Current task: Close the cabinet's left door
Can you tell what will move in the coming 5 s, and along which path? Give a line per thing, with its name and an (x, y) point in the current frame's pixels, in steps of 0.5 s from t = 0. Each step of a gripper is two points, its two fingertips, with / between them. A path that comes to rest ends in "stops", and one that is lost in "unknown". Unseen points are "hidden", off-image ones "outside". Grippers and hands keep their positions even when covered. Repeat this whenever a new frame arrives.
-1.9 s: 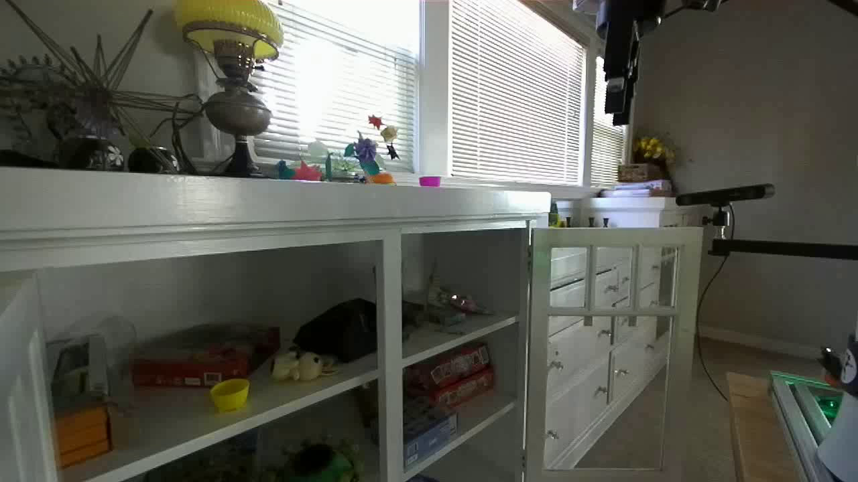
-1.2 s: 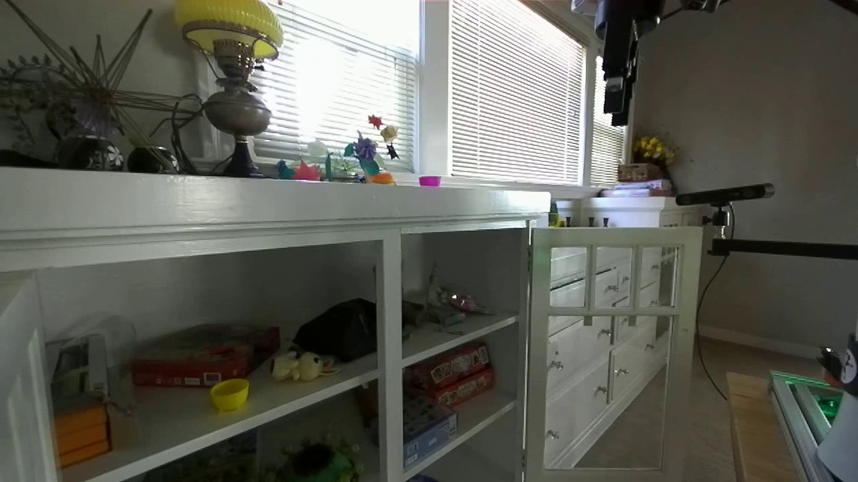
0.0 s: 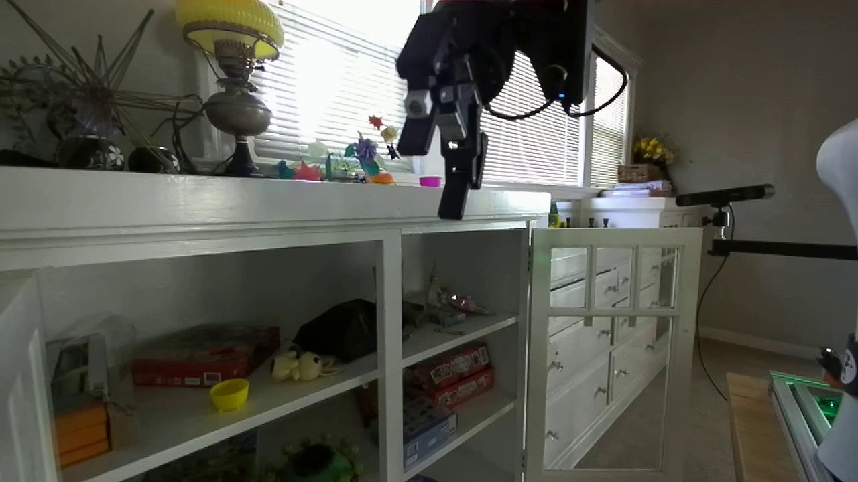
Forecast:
white glass-paned cabinet door: (24, 383) (24, 383) (24, 383) (24, 383) (24, 383) (22, 383) (25, 384) (138, 404) (211, 397) (237, 387) (239, 379)
gripper: (449, 217)/(412, 160) (325, 319)/(221, 288) (167, 350)/outside (107, 385)/outside (96, 422)/outside (108, 427)/outside (168, 382)/outside (236, 389)/(66, 420) (308, 345)/(202, 375) (363, 314)/(287, 339) (401, 292)/(342, 309)

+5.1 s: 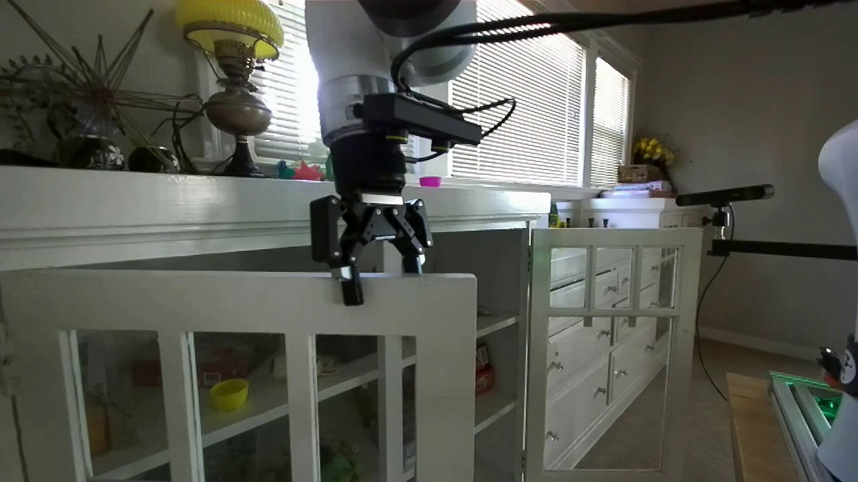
white glass-paned cabinet door: (239, 378) (232, 374) (229, 372) (224, 371) (220, 370) (214, 369) (208, 368) (206, 368) (203, 367) stops
gripper: (413, 287)/(357, 303) (455, 277)/(409, 289) (477, 272)/(437, 283) (473, 265)/(434, 274) (453, 264)/(414, 270) (448, 264)/(410, 273) (438, 261)/(399, 267) (420, 260)/(382, 264) (407, 258)/(373, 268) (404, 250)/(372, 263) (402, 245)/(371, 261)

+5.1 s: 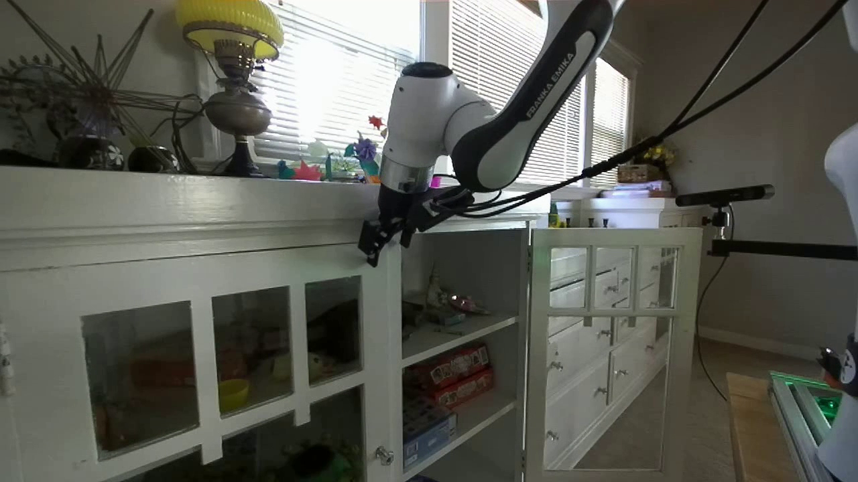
gripper: (402, 245)/(372, 262) (401, 247)/(374, 269) (407, 279)/(377, 301) (397, 269)/(364, 287) (385, 259)/(370, 268) (375, 254)/(375, 254) (374, 260)/(374, 260) (372, 264)/(372, 264) (371, 279)/(371, 279) (427, 349)/(427, 349) (497, 421)/(497, 422)

